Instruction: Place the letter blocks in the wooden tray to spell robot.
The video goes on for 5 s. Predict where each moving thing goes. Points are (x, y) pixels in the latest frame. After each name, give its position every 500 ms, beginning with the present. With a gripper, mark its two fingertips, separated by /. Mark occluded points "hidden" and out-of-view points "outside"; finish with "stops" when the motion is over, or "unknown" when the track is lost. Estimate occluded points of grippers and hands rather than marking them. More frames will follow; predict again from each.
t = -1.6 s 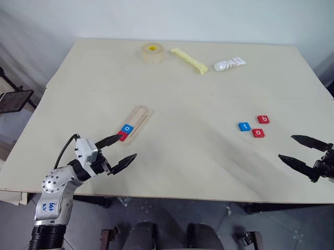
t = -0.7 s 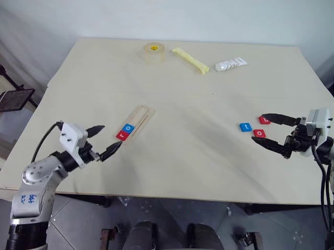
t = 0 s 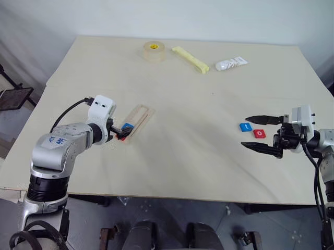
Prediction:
wooden tray: (136, 124) (136, 124) (137, 124) (146, 122) (182, 120) (199, 138) (205, 149) (208, 158) (207, 159) stops
red letter r block: (122, 135) (122, 135) (123, 134) (130, 131) (161, 125) (176, 139) (182, 148) (186, 155) stops
blue letter o block: (127, 129) (128, 128) (128, 128) (138, 125) (171, 122) (187, 138) (193, 148) (197, 155) stops
left gripper: (114, 121)/(133, 128) (118, 125)/(134, 134) (121, 129)/(135, 139) (127, 125)/(139, 138) (161, 117)/(168, 136) (178, 131)/(181, 150) (184, 140)/(186, 160) (185, 142)/(188, 163) (172, 123)/(178, 146) (161, 111)/(168, 136) (160, 127)/(164, 152)
right gripper: (245, 119)/(241, 143) (245, 123)/(241, 146) (246, 125)/(242, 149) (250, 127)/(245, 151) (257, 139)/(254, 164) (262, 146)/(256, 172) (265, 148)/(257, 174) (268, 148)/(258, 173) (272, 141)/(257, 162) (279, 134)/(259, 149) (292, 138)/(268, 148)

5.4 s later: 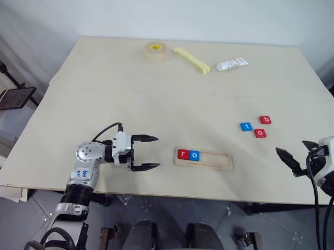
red letter b block: (265, 120) (265, 120) (261, 118) (261, 118) (260, 117) (261, 116) (267, 119) (264, 157) (260, 159) (257, 157) (256, 156)
left gripper: (159, 139)/(161, 164) (160, 141)/(161, 166) (160, 142)/(161, 168) (158, 144)/(159, 171) (156, 144)/(157, 170) (155, 143)/(157, 169) (154, 143)/(155, 169) (153, 139)/(153, 165) (156, 140)/(156, 166) (157, 140)/(157, 166) (158, 142)/(158, 168)
right gripper: (302, 141)/(276, 148) (306, 141)/(279, 147) (305, 128)/(279, 132) (282, 115)/(259, 118) (271, 114)/(253, 117) (268, 115)/(256, 117) (273, 119)/(261, 121) (271, 158)/(257, 159) (267, 160)/(253, 160) (272, 157)/(248, 156) (275, 138)/(260, 158)

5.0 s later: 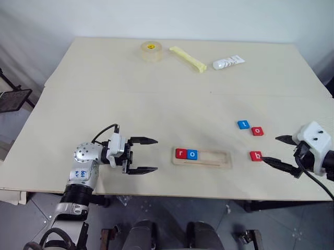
red letter b block: (256, 156) (258, 157) (258, 157) (254, 150) (240, 144) (218, 150) (209, 153) (204, 155) (205, 156) (203, 156) (200, 155)
right gripper: (275, 138)/(260, 158) (259, 144)/(257, 166) (256, 148)/(256, 169) (255, 145)/(253, 158) (243, 139)/(239, 151) (221, 144)/(218, 156) (211, 147)/(210, 159) (205, 148)/(204, 162) (207, 149)/(206, 167) (209, 154)/(208, 167) (207, 155)/(206, 160)

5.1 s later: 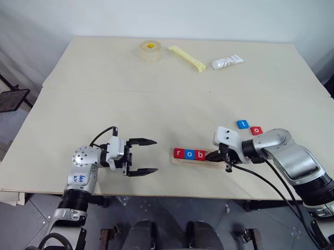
red letter o block: (256, 131) (257, 131) (258, 132) (260, 132) (259, 132) (256, 130) (256, 130) (256, 129) (254, 138) (253, 156) (253, 157)
left gripper: (157, 143)/(158, 169) (158, 141)/(158, 167) (158, 140)/(158, 165) (159, 138)/(158, 163) (158, 137)/(158, 163) (158, 138)/(157, 164) (157, 140)/(156, 166) (157, 140)/(157, 166) (154, 143)/(153, 169) stops
right gripper: (206, 156)/(205, 158) (231, 151)/(226, 157) (263, 146)/(251, 155) (295, 140)/(277, 153) (294, 140)/(275, 152) (281, 129)/(262, 138) (269, 128)/(251, 133) (262, 128)/(251, 130) (260, 138)/(248, 139) (259, 157)/(246, 158) (258, 155)/(248, 161)

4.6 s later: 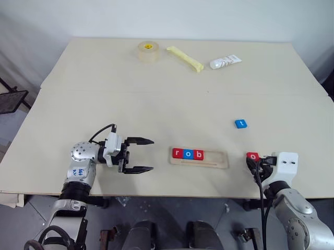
red letter o block: (253, 157) (253, 157) (253, 157) (254, 157) (243, 149) (227, 147) (213, 152) (211, 155) stops
left gripper: (154, 143)/(153, 168) (154, 145)/(154, 171) (153, 148)/(154, 174) (152, 149)/(154, 176) (155, 145)/(156, 170) (157, 143)/(158, 168) (157, 144)/(159, 170) (157, 144)/(159, 170) (157, 142)/(159, 168) (158, 140)/(159, 165) (158, 139)/(158, 164)
right gripper: (259, 158)/(246, 158) (257, 154)/(248, 161) (255, 150)/(250, 164) (253, 149)/(252, 165) (243, 142)/(241, 155) (228, 140)/(226, 153) (213, 146)/(212, 158) (216, 148)/(214, 160) (248, 143)/(239, 157) (280, 138)/(264, 153) (275, 126)/(257, 137)

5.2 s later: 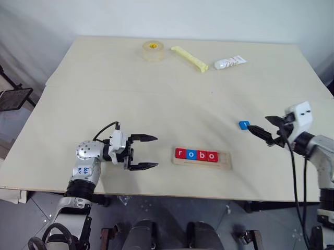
blue letter t block: (244, 125) (242, 124) (248, 123) (257, 149) (254, 152) (254, 152) (254, 152) (245, 153) (235, 154) (228, 155) (222, 156)
left gripper: (158, 139)/(158, 164) (153, 142)/(155, 168) (152, 142)/(154, 167) (154, 141)/(154, 167) (153, 142)/(153, 167) (155, 141)/(156, 167) (153, 146)/(154, 172) (155, 145)/(156, 170) (156, 143)/(158, 169) (156, 143)/(159, 169) (156, 146)/(158, 172)
right gripper: (265, 117)/(247, 126) (252, 120)/(235, 126) (254, 122)/(242, 124) (264, 150)/(251, 151) (264, 151)/(246, 149) (260, 152)/(246, 170) (259, 142)/(257, 164) (249, 145)/(247, 163) (239, 148)/(237, 162) (230, 149)/(230, 163) (224, 146)/(225, 168)

